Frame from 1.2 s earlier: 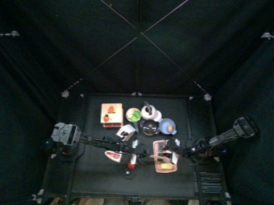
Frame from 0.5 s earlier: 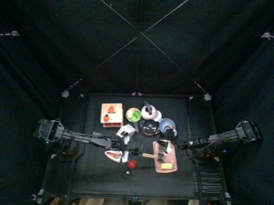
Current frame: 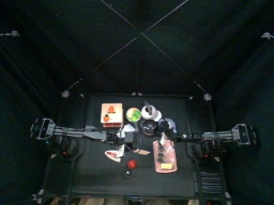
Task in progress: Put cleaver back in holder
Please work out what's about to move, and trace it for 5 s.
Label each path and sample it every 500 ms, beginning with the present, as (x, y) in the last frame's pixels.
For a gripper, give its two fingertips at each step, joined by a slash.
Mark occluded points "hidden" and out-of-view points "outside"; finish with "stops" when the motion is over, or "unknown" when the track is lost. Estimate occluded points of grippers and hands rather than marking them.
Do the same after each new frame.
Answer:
toy cleaver: (139, 151) (125, 135) (114, 132) (109, 135) (111, 135) (113, 134) (113, 134) (115, 133) (117, 133) (119, 132) (122, 133)
robot's left gripper: (132, 145)/(132, 150) (119, 130)/(121, 135) (106, 131)/(108, 135) (106, 134)/(108, 138) (108, 132)/(111, 136) (108, 130)/(110, 134) (108, 131)/(111, 134) (110, 131)/(113, 134) (113, 130)/(115, 134) (115, 130)/(118, 134) (118, 130)/(121, 134)
robot's right gripper: (150, 131)/(151, 129) (145, 127)/(145, 127) (137, 128)/(137, 127) (134, 128)/(134, 127) (134, 128)/(134, 127) (134, 128)/(134, 127) (134, 128)/(134, 127) (133, 128)/(133, 127) (131, 130)/(131, 129) stops

